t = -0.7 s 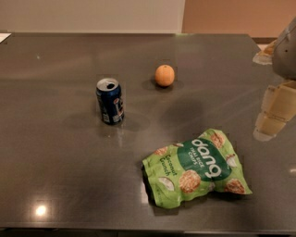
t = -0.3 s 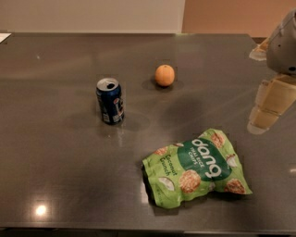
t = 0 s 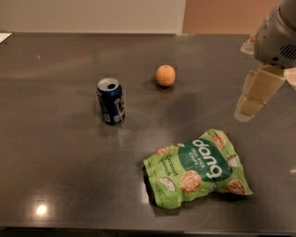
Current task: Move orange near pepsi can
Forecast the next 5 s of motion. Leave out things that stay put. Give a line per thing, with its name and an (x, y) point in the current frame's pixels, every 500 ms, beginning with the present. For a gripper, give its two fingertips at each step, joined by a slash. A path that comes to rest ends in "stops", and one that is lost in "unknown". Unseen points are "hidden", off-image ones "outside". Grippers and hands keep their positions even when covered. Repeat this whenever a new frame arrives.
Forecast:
robot gripper: (241, 118)/(242, 49) (218, 102)/(226, 43) (199, 93)/(213, 42) (184, 90)/(201, 45) (173, 93)/(191, 50) (165, 92)/(182, 53) (159, 90)/(176, 54) (158, 88)/(171, 59) (160, 84)/(164, 69) (162, 84)/(164, 72) (162, 87)/(164, 74)

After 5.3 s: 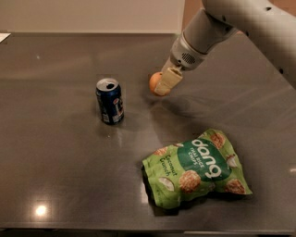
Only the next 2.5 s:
orange: (160, 84) (152, 92) (146, 98) (143, 101) (143, 103) (143, 104)
robot gripper: (159, 93)/(160, 78) (151, 101)/(152, 86) (145, 108)/(146, 92) (142, 112)/(143, 94) (142, 114)/(143, 96) (142, 114)/(143, 97)

